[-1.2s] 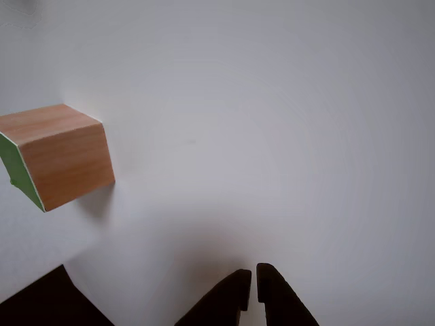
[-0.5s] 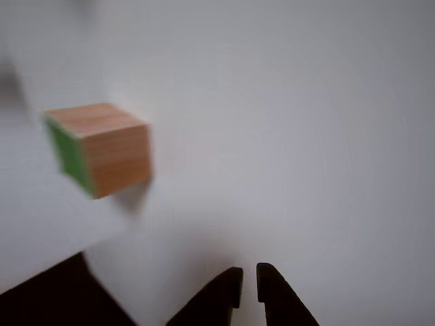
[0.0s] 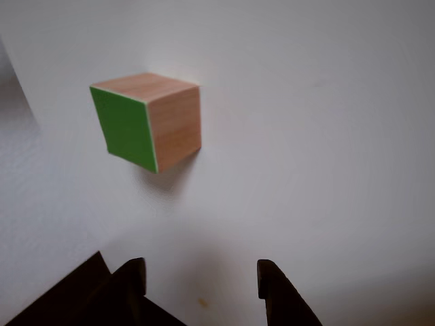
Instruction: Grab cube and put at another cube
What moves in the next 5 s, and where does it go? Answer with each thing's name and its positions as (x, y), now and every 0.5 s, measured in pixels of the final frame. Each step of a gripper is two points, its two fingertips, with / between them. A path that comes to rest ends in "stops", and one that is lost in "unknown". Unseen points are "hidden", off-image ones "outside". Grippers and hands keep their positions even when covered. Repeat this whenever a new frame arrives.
wooden cube with green face: (148, 120) (167, 143) (183, 187) (161, 222) (163, 279) (179, 292) (186, 287) stops
black robot gripper: (141, 259)/(261, 260) (66, 272)/(261, 260) (43, 278)/(261, 260) (38, 279)/(261, 260) (53, 275)/(262, 260) (83, 272)/(262, 260) (97, 272)/(262, 260) stops

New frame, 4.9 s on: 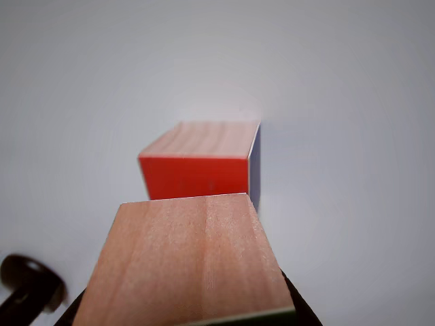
wooden cube with green face: (186, 287) (186, 287) (186, 287) (186, 287) (184, 288) (181, 284) (169, 210) (128, 23) hidden hidden hidden
black robot gripper: (97, 272)/(262, 260) (97, 272)/(262, 260) (97, 272)/(262, 260) (97, 272)/(262, 260) (97, 271)/(263, 260) (80, 271)/(263, 259) (43, 277)/(262, 259) (29, 282)/(262, 259) (115, 267)/(260, 261) (213, 266)/(260, 264) (248, 272)/(260, 265)

